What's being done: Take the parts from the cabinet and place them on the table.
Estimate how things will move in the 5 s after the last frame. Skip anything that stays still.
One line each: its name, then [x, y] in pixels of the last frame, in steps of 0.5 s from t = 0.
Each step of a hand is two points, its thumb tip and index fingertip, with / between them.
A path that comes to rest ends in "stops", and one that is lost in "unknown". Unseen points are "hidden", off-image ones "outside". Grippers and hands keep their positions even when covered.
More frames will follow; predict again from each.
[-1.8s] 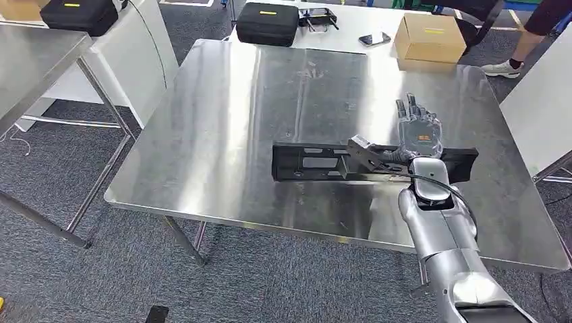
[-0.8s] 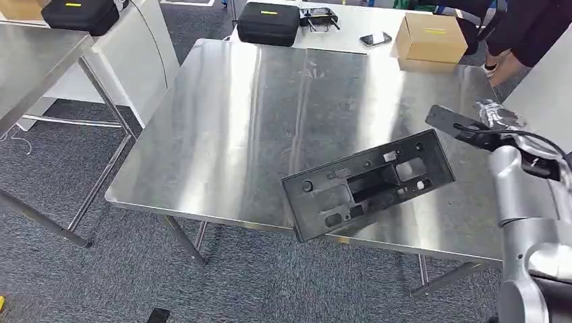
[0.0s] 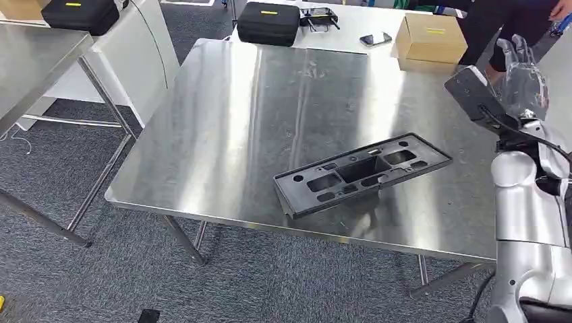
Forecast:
black plastic bracket panel: [361, 176] [361, 176] [354, 170] [346, 156] [346, 139] [349, 120] [351, 101] [346, 86] [340, 72] [336, 59] [342, 44]
right robot hand: [476, 79]/[500, 40] [459, 173]/[509, 94] [487, 250]/[535, 166] [499, 259]/[543, 179] outside outside outside outside outside outside outside

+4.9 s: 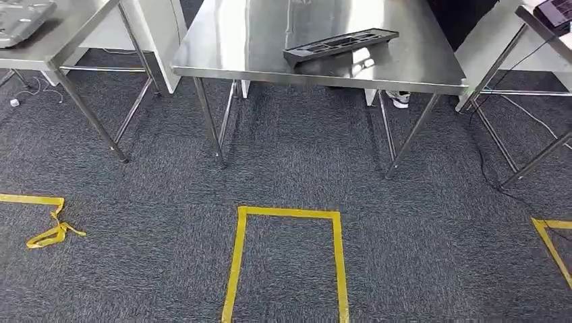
black plastic bracket panel: [340, 46] [334, 36] [336, 24] [335, 16] [334, 10] [373, 8] [418, 16] [485, 29] [539, 48] hidden hidden

